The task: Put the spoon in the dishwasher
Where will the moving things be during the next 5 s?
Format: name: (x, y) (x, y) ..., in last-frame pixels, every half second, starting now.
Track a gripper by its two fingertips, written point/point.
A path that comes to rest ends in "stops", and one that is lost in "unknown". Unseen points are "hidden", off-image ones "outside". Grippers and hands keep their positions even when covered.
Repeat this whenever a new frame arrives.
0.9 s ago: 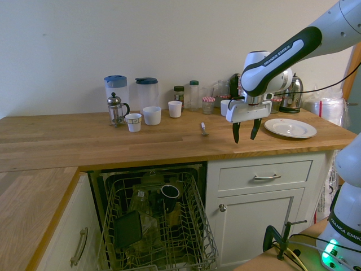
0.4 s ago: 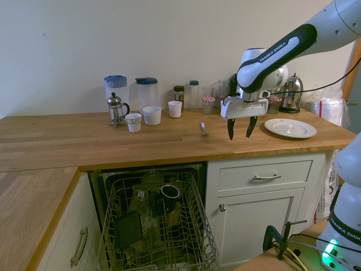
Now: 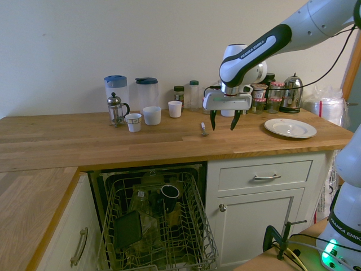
white-handled spoon: (204, 129) (204, 129) (204, 129) (204, 129) (204, 129) (204, 129) (205, 130) (205, 128) (207, 118) (199, 121) (191, 132)
black two-finger gripper: (214, 131)/(231, 130) (201, 127)/(218, 127) (196, 128)/(214, 130) (197, 131)/(214, 132) (197, 132)/(213, 134) (200, 132)/(211, 133) (204, 133)/(208, 133) (205, 132)/(208, 132) (207, 122)/(209, 122) (198, 126)/(201, 126) (189, 137)/(192, 137)

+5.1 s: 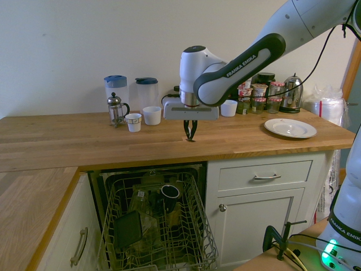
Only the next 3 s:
white-handled spoon: (190, 134) (180, 169) (179, 198) (179, 211) (179, 226) (178, 238) (177, 249)
black two-finger gripper: (188, 138)/(191, 139) (178, 174)/(182, 174) (177, 204)/(181, 203) (177, 216)/(181, 215) (176, 230)/(181, 230) (174, 233)/(184, 232) (173, 236)/(187, 234)

